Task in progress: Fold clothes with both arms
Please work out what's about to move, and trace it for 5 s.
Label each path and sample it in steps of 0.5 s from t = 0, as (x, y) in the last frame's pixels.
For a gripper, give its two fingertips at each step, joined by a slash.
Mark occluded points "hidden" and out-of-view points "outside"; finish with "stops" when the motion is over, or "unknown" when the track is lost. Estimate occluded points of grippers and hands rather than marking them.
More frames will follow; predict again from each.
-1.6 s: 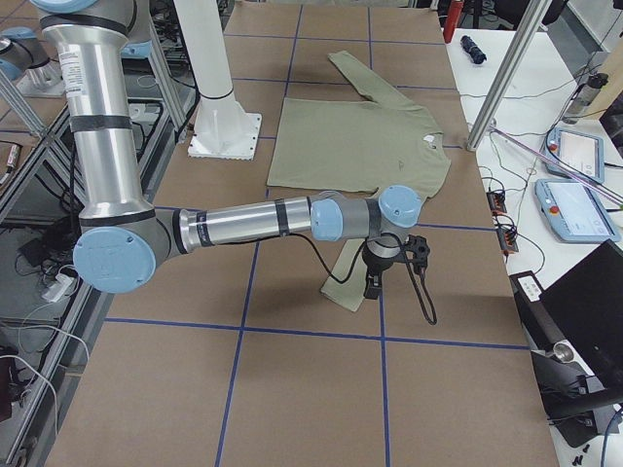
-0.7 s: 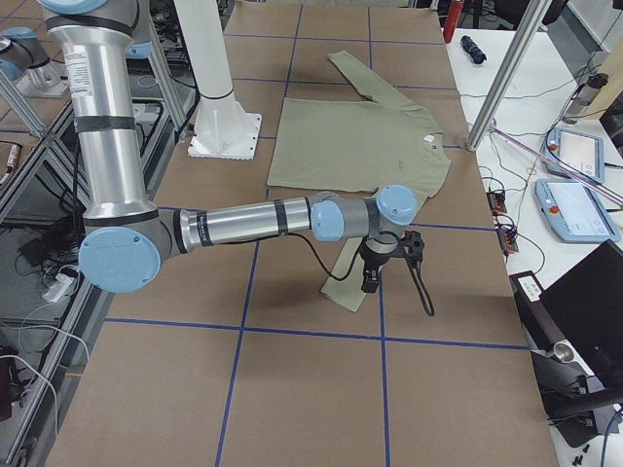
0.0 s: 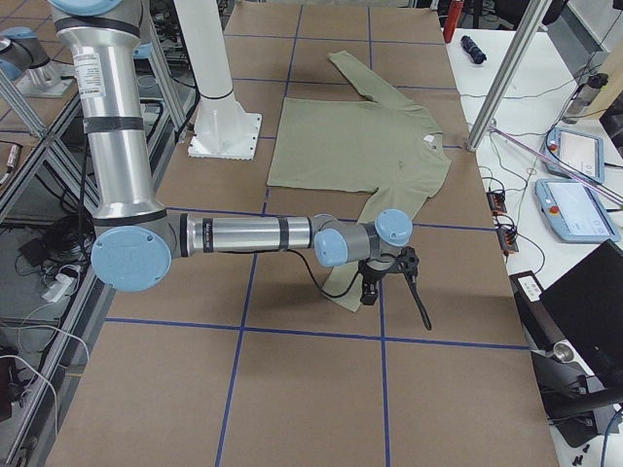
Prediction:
olive green long-sleeve shirt: (364, 152) (364, 152) (364, 152) (364, 152) (364, 152) (364, 152) (364, 152) (364, 152) (363, 149) (361, 144) (359, 140)
robot's right gripper: (361, 270)/(363, 299) (365, 284)/(362, 310) (362, 294)/(357, 318) (359, 293)/(354, 316) (356, 295)/(351, 316) (355, 301)/(353, 311) (357, 296)/(357, 297) (368, 255)/(368, 255) (385, 180)/(385, 181) (397, 106)/(397, 107) (388, 85)/(388, 86)

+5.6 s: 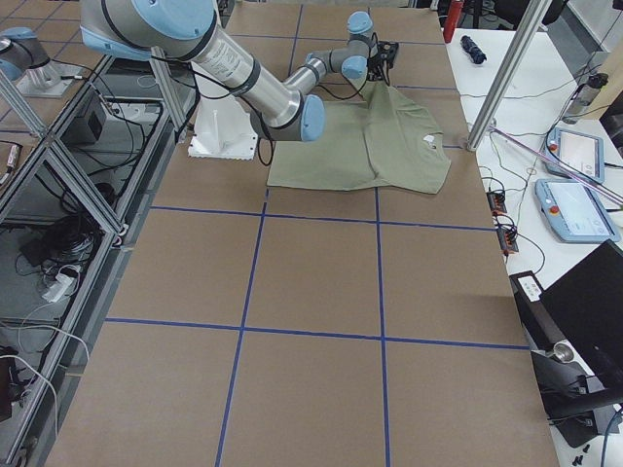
robot's left gripper: outside/(359, 1) outside/(359, 1) (360, 5)/(355, 11) (356, 26)/(355, 32) (351, 41)/(351, 47) (348, 45)/(348, 51) (345, 49)/(345, 55) (344, 51)/(344, 56) (344, 52)/(343, 56) (344, 55)/(344, 55) (349, 54)/(349, 54)
robot's right gripper: (381, 79)/(381, 80) (385, 79)/(384, 83) (390, 65)/(384, 83) (400, 84)/(391, 104) (409, 120)/(398, 142) (409, 133)/(397, 156) (408, 135)/(396, 158) (408, 134)/(396, 158) stops

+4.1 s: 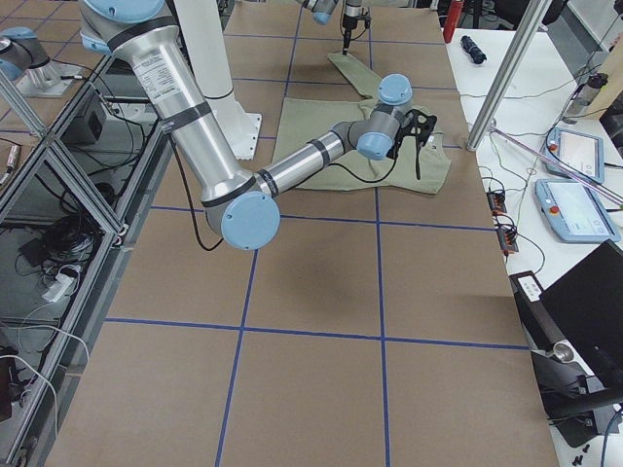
robot's left gripper: (344, 52)/(343, 56) (345, 55)/(345, 55) (351, 54)/(351, 54) (369, 53)/(369, 53) (389, 59)/(389, 59) (395, 106)/(395, 106) (390, 137)/(390, 137) (382, 151)/(383, 151) (379, 151)/(382, 152) (370, 134)/(375, 133) (359, 97)/(360, 97)
robot's right gripper: (407, 132)/(395, 155) (407, 130)/(395, 153) (408, 130)/(395, 154) (406, 140)/(393, 164) (409, 152)/(395, 178) (411, 166)/(396, 192) (409, 173)/(395, 199) (409, 176)/(394, 202) (410, 176)/(395, 202) (409, 171)/(395, 197) (375, 163)/(361, 186)

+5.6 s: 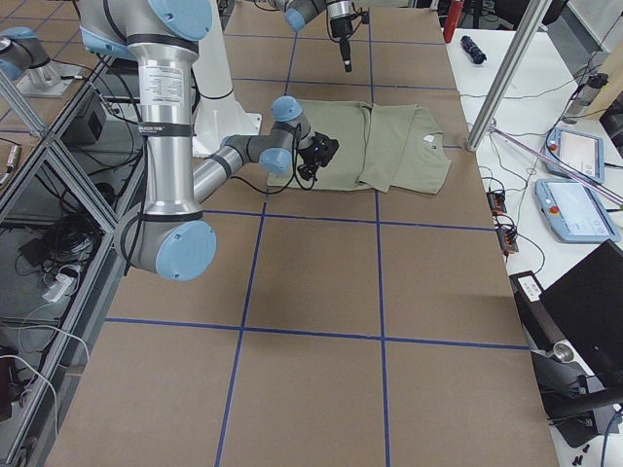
robot's left gripper: (350, 72)/(349, 73) (350, 71)/(349, 73) (350, 71)/(349, 73) (350, 72)/(349, 74) (350, 72)/(350, 75) (350, 72)/(350, 75) (349, 73)/(349, 75) (330, 86)/(335, 91) (303, 96)/(309, 104) (287, 94)/(292, 102) (283, 97)/(287, 105)
robot's right gripper: (322, 159)/(308, 179) (295, 161)/(281, 179) (285, 167)/(272, 181) (280, 173)/(267, 185) (278, 176)/(267, 187) (276, 180)/(268, 187) (273, 180)/(272, 180) (272, 175)/(272, 175) stops

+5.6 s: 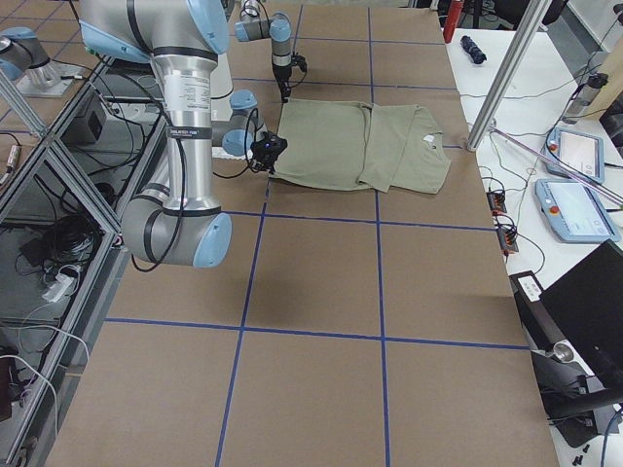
olive green long-sleeve shirt: (358, 146) (356, 145) (348, 142) (348, 141) (358, 142) (367, 142) (375, 141) (380, 141) stops
robot's left gripper: (284, 101)/(285, 103) (283, 100)/(283, 100) (265, 87)/(265, 87) (261, 83)/(261, 83) (296, 78)/(296, 78) (340, 77)/(340, 77) (371, 81)/(372, 82) (390, 84)/(390, 85) (398, 93)/(398, 93) stops
robot's right gripper: (273, 173)/(272, 174) (272, 173)/(272, 173) (264, 171)/(263, 171) (264, 162)/(264, 163) (295, 157)/(295, 158) (342, 156)/(341, 157) (382, 161)/(381, 162) (402, 166)/(401, 167) (407, 176)/(406, 177) (409, 181)/(408, 181) (413, 178)/(413, 178)

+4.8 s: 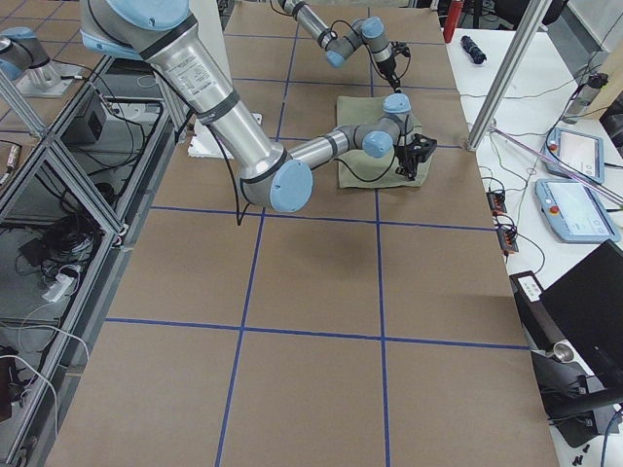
robot's right gripper: (411, 179)/(411, 179) (416, 175)/(415, 175) (421, 171)/(421, 172) (421, 175)/(420, 175) (420, 176)/(420, 177) (424, 167)/(417, 176) (397, 165)/(388, 177) (370, 172)/(355, 186) (361, 175)/(347, 189) (355, 178)/(343, 190) (350, 180)/(346, 184)

